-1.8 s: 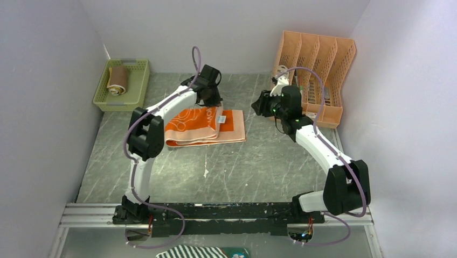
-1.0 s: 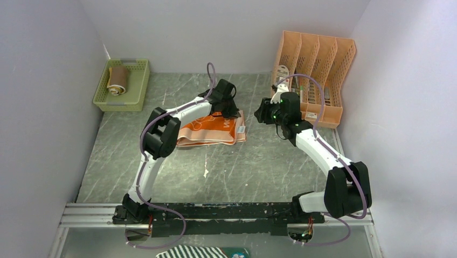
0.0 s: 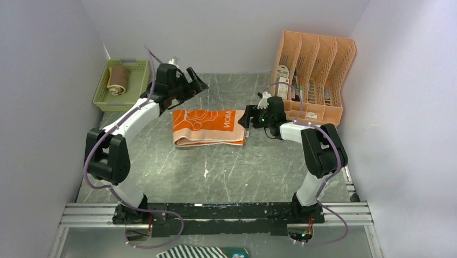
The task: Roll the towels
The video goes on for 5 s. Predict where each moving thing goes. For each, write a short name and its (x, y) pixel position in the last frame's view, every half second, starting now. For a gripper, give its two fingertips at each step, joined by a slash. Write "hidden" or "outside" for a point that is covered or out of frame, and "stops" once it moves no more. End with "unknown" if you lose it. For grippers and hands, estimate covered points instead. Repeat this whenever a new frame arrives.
orange patterned towel: (210, 128) (210, 128) (208, 127) (199, 128) (190, 128) (185, 126) (190, 126) (197, 126) (202, 127) (204, 127) (206, 126)
robot's left gripper: (194, 95)/(208, 87) (185, 105)/(199, 97) (167, 106)/(180, 96) (117, 115)/(128, 101) (110, 121)/(120, 106) (110, 122)/(120, 107) (111, 123)/(121, 108) (113, 126)/(123, 111) (117, 125)/(127, 111) stops
robot's right gripper: (239, 121)/(250, 120) (240, 118)/(245, 117) (232, 113)/(232, 113) (168, 110)/(168, 110) (136, 106)/(137, 106) (139, 94)/(139, 94) (172, 105)/(173, 105) (194, 107)/(194, 107) (218, 109)/(218, 109) (228, 112)/(229, 112) (233, 110)/(234, 110)

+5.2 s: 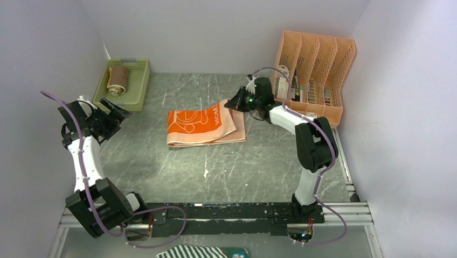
robot's left gripper: (120, 127)/(131, 113) (121, 128)/(131, 114) (121, 129)/(132, 115) (122, 130)/(133, 117) (123, 131)/(134, 118) (126, 132)/(138, 120) (127, 132)/(138, 120) (128, 134)/(140, 121) (131, 134)/(142, 122) (154, 137)/(169, 130) (159, 140)/(177, 139)
robot's right gripper: (225, 106)/(226, 106) (226, 107)/(227, 108) (237, 110)/(238, 110) (242, 109)/(244, 111) (241, 116)/(257, 122) (237, 121)/(247, 122) (233, 122)/(242, 121) (232, 130)/(241, 128) (230, 132)/(239, 129) (233, 124)/(243, 120) (233, 124)/(242, 120)

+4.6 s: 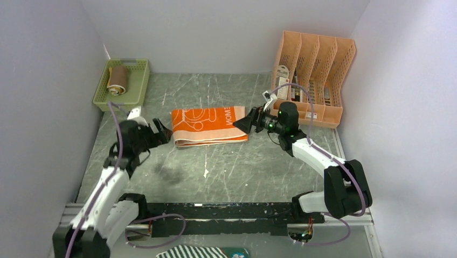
orange patterned towel: (209, 126) (209, 126) (209, 126) (210, 127) (211, 124) (214, 118) (217, 112) (220, 108) stops
robot's left gripper: (154, 136)/(171, 131) (161, 134)/(179, 134) (164, 132)/(183, 133) (168, 122)/(186, 122) (159, 121)/(177, 118) (162, 126)/(178, 120) (173, 115)/(188, 110) (182, 98)/(196, 97) (198, 95)/(210, 97) (208, 107)/(216, 108) (211, 109)/(218, 110)
robot's right gripper: (233, 123)/(243, 120) (233, 123)/(242, 119) (235, 126)/(244, 120) (231, 116)/(239, 115) (227, 127)/(229, 127) (232, 112)/(233, 112) (235, 103)/(242, 98) (212, 143)/(221, 125) (210, 155)/(217, 138) (205, 148)/(213, 133) (202, 146)/(211, 131)

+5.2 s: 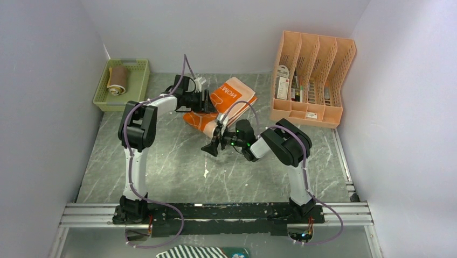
orange patterned towel: (220, 108) (220, 109) (221, 110) (221, 110) (221, 110) (220, 112) (215, 117) (208, 125) stops
robot's left gripper: (211, 112)/(218, 112) (211, 114)/(218, 114) (206, 109)/(215, 108) (190, 105)/(197, 104) (188, 116)/(196, 115) (192, 122)/(194, 122) (191, 142)/(191, 142) (177, 143)/(186, 139) (173, 140)/(182, 135) (169, 139)/(178, 134) (170, 142)/(178, 138)
robot's right gripper: (201, 148)/(208, 134) (207, 153)/(213, 139) (217, 150)/(226, 136) (210, 121)/(211, 120) (211, 132)/(211, 131) (211, 132)/(211, 131) (216, 141)/(217, 140) (215, 160)/(218, 150) (203, 161)/(204, 150) (199, 162)/(200, 153) (199, 155)/(199, 154)

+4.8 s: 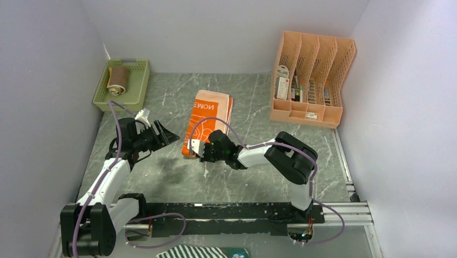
orange patterned towel: (208, 125) (207, 135) (205, 137) (205, 137) (206, 136) (206, 136) (207, 135) (207, 135) (207, 134) (205, 136) (201, 148)
robot's left gripper: (169, 141)/(178, 137) (171, 142)/(179, 139) (180, 147)/(187, 143) (193, 150)/(198, 148) (196, 153)/(199, 151) (192, 157)/(196, 155) (193, 155)/(197, 153) (194, 154)/(198, 152) (193, 153)/(198, 151) (185, 145)/(192, 142) (181, 142)/(189, 140)
robot's right gripper: (199, 154)/(199, 153) (200, 167)/(201, 166) (196, 157)/(196, 157) (200, 159)/(200, 159) (201, 158)/(201, 158) (204, 158)/(206, 157) (206, 165)/(210, 148) (209, 172)/(210, 156) (210, 164)/(210, 159) (205, 163)/(205, 161) (202, 176)/(202, 174)

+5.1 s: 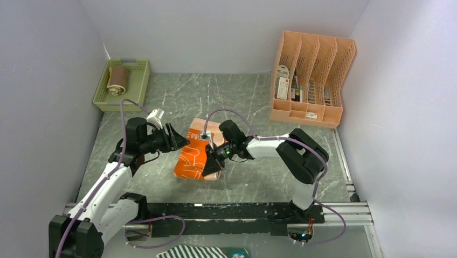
orange patterned towel: (201, 150) (202, 147) (203, 147) (204, 147) (204, 145) (204, 144) (204, 143) (204, 143) (204, 141) (207, 139) (208, 138)
robot's left gripper: (182, 142)/(189, 141) (186, 148)/(192, 147) (189, 153)/(194, 152) (191, 157)/(196, 155) (192, 154)/(198, 153) (192, 152)/(198, 151) (193, 150)/(199, 149) (193, 150)/(199, 149) (192, 147)/(199, 146) (182, 129)/(191, 129) (187, 145)/(195, 143)
robot's right gripper: (202, 175)/(203, 173) (204, 161)/(204, 162) (206, 158)/(206, 158) (207, 158)/(207, 158) (204, 140)/(214, 129) (201, 154)/(210, 135) (204, 168)/(207, 147) (198, 170)/(199, 151) (200, 163)/(201, 153) (204, 151)/(206, 146) (204, 145)/(206, 142)

